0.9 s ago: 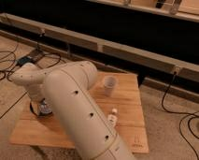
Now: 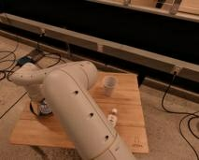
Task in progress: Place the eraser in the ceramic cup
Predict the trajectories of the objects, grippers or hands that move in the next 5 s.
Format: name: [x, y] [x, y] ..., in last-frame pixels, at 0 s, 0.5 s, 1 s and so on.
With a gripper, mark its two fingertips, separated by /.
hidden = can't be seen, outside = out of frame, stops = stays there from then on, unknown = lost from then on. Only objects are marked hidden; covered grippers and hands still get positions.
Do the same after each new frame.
robot's right gripper: [38, 116]/[53, 100] [38, 116]/[53, 100] [38, 116]/[53, 100] [40, 113]/[54, 98] [48, 109]/[64, 95] [56, 119]/[75, 107] [61, 125]/[81, 115] [66, 127]/[85, 118] [67, 125]/[85, 118] [72, 124]/[79, 121] [74, 119]/[75, 119]

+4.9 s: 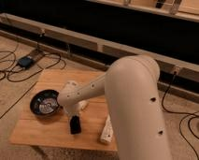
black eraser: [75, 124] [75, 119] [79, 106] [87, 93] [91, 80] [97, 76] [103, 76] [106, 78] [108, 78] stops
robot's right gripper: [74, 120]/[75, 119] [73, 115]/[75, 114] [76, 102]/[77, 101] [85, 89]/[87, 88] [86, 75]/[87, 75] [95, 70]/[96, 69] [100, 70]/[102, 69] [102, 72]/[104, 71] [106, 72]/[108, 71] [105, 71]/[107, 70] [101, 74]/[110, 68]

